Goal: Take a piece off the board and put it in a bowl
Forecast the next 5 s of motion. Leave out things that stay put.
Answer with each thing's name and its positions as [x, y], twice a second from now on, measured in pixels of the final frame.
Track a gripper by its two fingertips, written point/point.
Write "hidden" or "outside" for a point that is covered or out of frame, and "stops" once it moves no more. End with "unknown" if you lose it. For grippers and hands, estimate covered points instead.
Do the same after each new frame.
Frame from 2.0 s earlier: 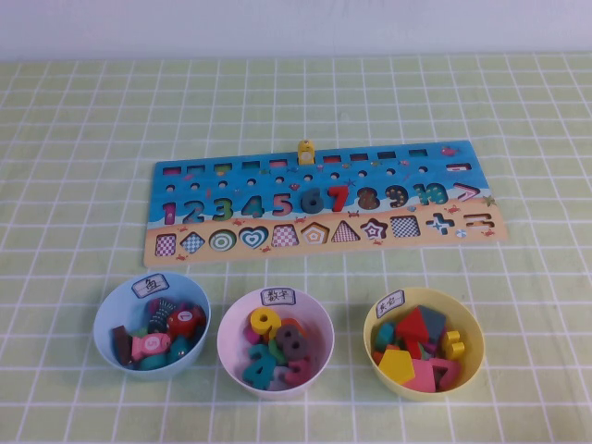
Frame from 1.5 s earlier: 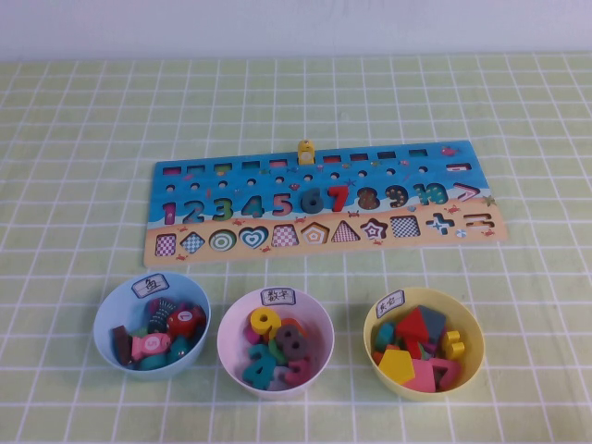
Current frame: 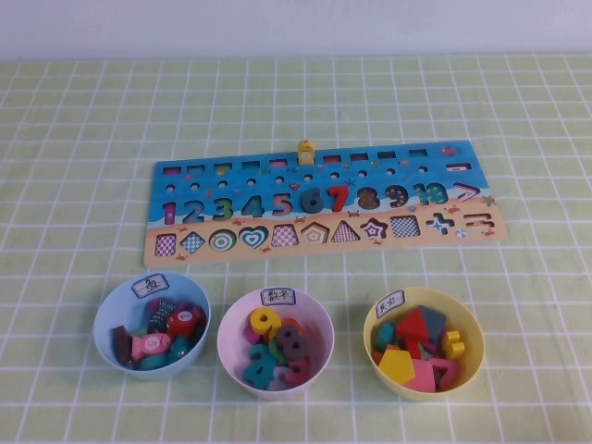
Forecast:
robot's left gripper: outside outside [77, 219]/[77, 219] [254, 192]/[254, 193] [303, 179]/[316, 187] [306, 182]/[338, 199] [296, 185]/[327, 203] [295, 191]/[324, 209] [300, 196]/[322, 209] [302, 199]/[318, 209] [296, 185]/[313, 196]

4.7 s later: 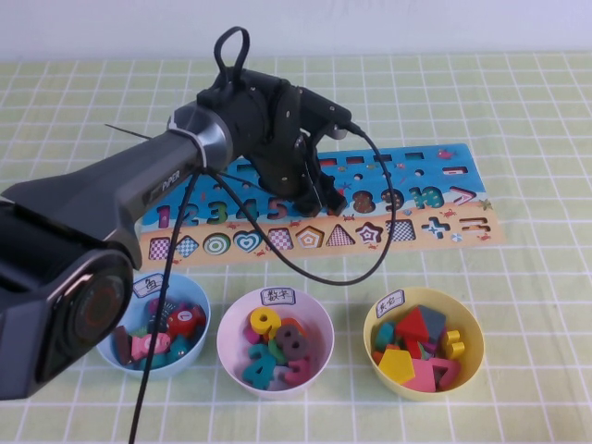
blue-gray number 6 piece: [307, 204] hidden hidden hidden hidden [287, 342] stops
robot's left gripper: [299, 198]/[315, 209] [292, 178]/[309, 189] [263, 171]/[281, 184] [237, 245]/[257, 258] [272, 307]/[292, 325] [273, 325]/[290, 343] [246, 274]/[261, 290] [172, 162]/[172, 163] [87, 290]/[88, 290] [72, 321]/[73, 321] [58, 378]/[58, 378]

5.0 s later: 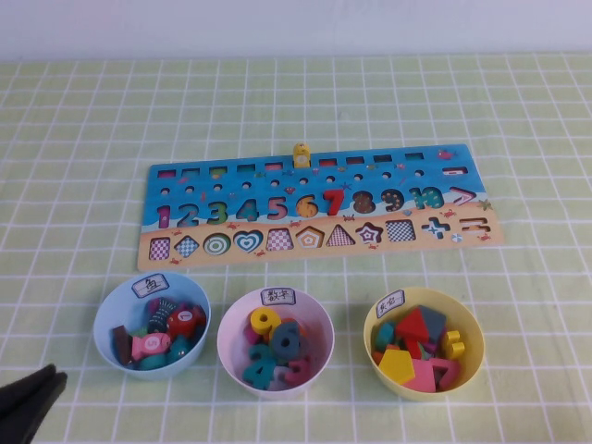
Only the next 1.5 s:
robot's left gripper: [58, 378]/[58, 378] outside outside outside

